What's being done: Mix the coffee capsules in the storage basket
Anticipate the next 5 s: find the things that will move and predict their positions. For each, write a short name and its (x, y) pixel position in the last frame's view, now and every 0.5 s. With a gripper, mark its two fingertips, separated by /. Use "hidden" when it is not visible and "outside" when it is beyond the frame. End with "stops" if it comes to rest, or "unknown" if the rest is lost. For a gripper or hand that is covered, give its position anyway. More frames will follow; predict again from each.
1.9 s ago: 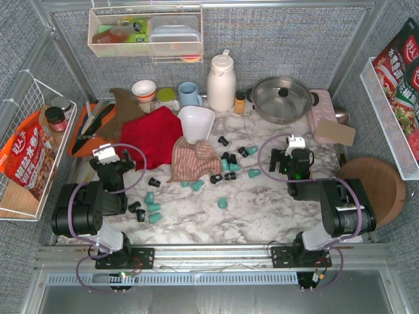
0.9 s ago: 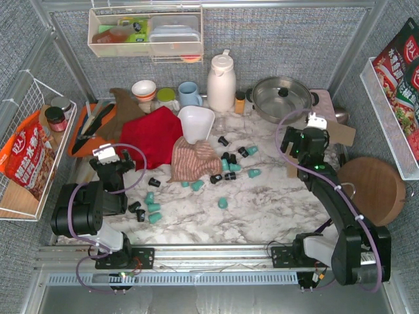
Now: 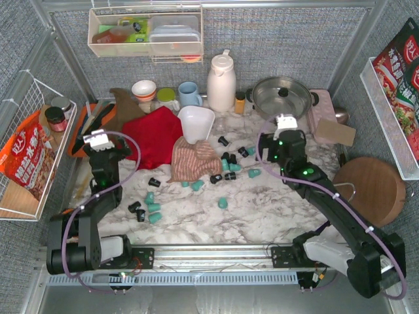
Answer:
striped cloth: (194, 160) (194, 160) (194, 160) (195, 160) (196, 160) (198, 154) (210, 136) (296, 135) hidden hidden hidden
robot's left gripper: (102, 145)/(124, 138) (103, 143)/(116, 125) (104, 143)/(120, 127) (104, 141)/(120, 126) (105, 142)/(122, 127) stops
robot's right gripper: (258, 146)/(281, 144) (220, 154)/(239, 145) (207, 157)/(220, 148) (211, 159)/(218, 154) (214, 156)/(214, 156) (204, 145)/(204, 145) (206, 119)/(206, 119) (284, 120)/(284, 120) (320, 152)/(320, 152) (331, 172)/(332, 173) (320, 148)/(338, 162)

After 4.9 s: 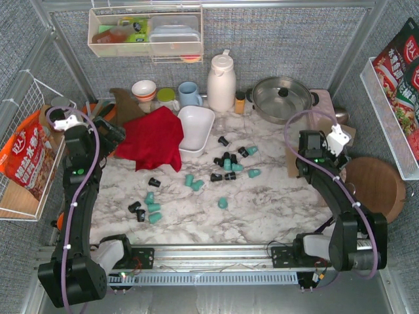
striped cloth: (322, 183) (312, 175) stops
red cloth: (150, 139) (150, 139) (150, 139) (150, 139) (150, 139) (150, 139) (151, 138) (147, 137) (137, 135) (128, 133) (124, 133)
robot's left gripper: (107, 143)/(123, 128) (114, 145)/(130, 132) (151, 153)/(170, 149) (164, 162)/(181, 165) (159, 154)/(177, 157) (158, 155)/(166, 155) (156, 148)/(156, 148) (137, 123)/(137, 123) (94, 97)/(94, 97) (93, 102)/(97, 100) (88, 108)/(108, 96)
robot's right gripper: (322, 155)/(339, 169) (311, 142)/(333, 153) (279, 149)/(303, 151) (265, 154)/(288, 153) (268, 152)/(291, 151) stops

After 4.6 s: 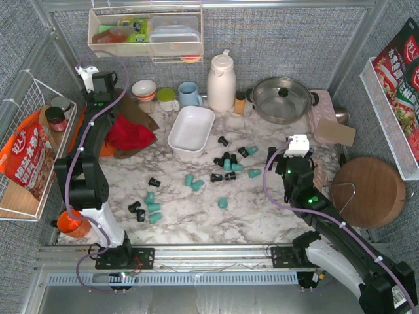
white storage basket: (191, 131) (191, 131) (191, 131) (191, 131) (191, 131) (187, 132) (183, 133) stops
robot's left gripper: (93, 107)/(102, 102) (92, 107)/(113, 96) (150, 127)/(169, 123) (165, 134)/(180, 133) (169, 135)/(176, 135) (170, 140)/(171, 140) (164, 146)/(165, 146) (159, 143)/(168, 141) (141, 125)/(163, 120) (131, 144)/(154, 142) (120, 138)/(145, 134)
robot's right gripper: (271, 152)/(295, 153) (270, 152)/(294, 152) (268, 153)/(291, 152) (268, 152)/(291, 152) (267, 152)/(290, 152) (267, 152)/(290, 152) (267, 153)/(290, 153) (266, 153)/(289, 153) (261, 155)/(282, 153) (239, 170)/(257, 165) (219, 195)/(234, 187)

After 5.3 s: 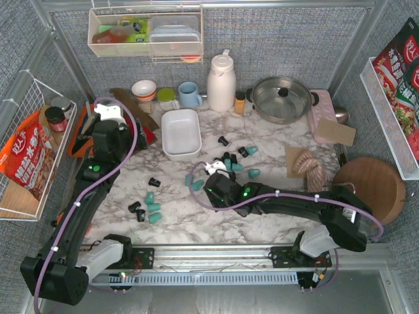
teal coffee capsule: hidden hidden hidden hidden hidden hidden (189, 142) (183, 150) stops
robot's left gripper: (121, 138)/(145, 134) (121, 139)/(145, 134) (121, 138)/(145, 134) (120, 138)/(144, 134) (121, 139)/(144, 134) (119, 140)/(143, 135) (119, 140)/(143, 135) (119, 140)/(143, 135) (111, 140)/(136, 133) (122, 154)/(142, 142) (139, 182)/(158, 170)
robot's right gripper: (214, 201)/(227, 193) (216, 203)/(225, 197) (217, 203)/(225, 198) (218, 200)/(223, 197) (195, 158)/(201, 155) (192, 134)/(197, 132) (190, 140)/(197, 138) (193, 139)/(205, 136) (220, 153)/(233, 148) (237, 167)/(249, 161) (236, 167)/(248, 161)

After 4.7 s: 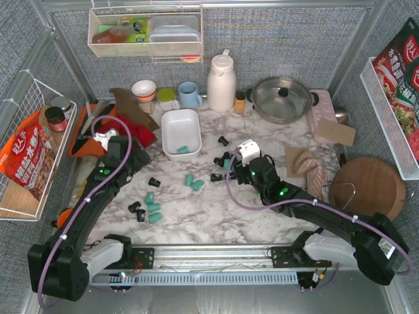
black coffee capsule: (155, 183) (155, 183) (155, 183) (156, 183) (153, 174) hidden hidden (178, 137) stops
robot's left gripper: (130, 169)/(148, 156) (141, 188)/(160, 176) (148, 188)/(162, 177) (151, 185)/(159, 179) (150, 175)/(156, 170) (162, 137)/(169, 133) (173, 129)/(183, 126) (164, 129)/(184, 124) (150, 139)/(171, 134) (141, 171)/(161, 161) (142, 200)/(155, 193)

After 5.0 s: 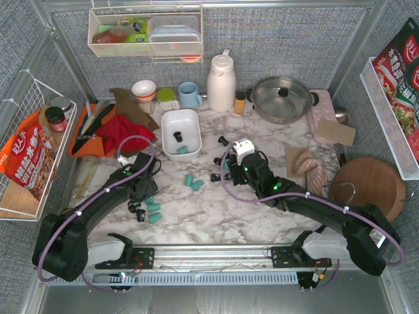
teal coffee capsule: (149, 198) (149, 198) (151, 194) hidden (177, 145) stops
robot's left gripper: (142, 200)/(155, 193) (145, 203)/(156, 197) (147, 198)/(157, 193) (159, 152)/(169, 148) (172, 138)/(183, 134) (163, 129)/(180, 122) (134, 139)/(158, 132) (123, 149)/(147, 144) (120, 146)/(145, 141) (113, 148)/(139, 142) (114, 146)/(140, 142)
robot's right gripper: (231, 170)/(244, 164) (231, 171)/(244, 164) (231, 171)/(244, 165) (231, 171)/(244, 165) (228, 171)/(241, 165) (226, 174)/(237, 169) (225, 178)/(236, 173) (228, 179)/(238, 175) (215, 156)/(225, 152) (183, 145)/(192, 142) (181, 146)/(195, 142)

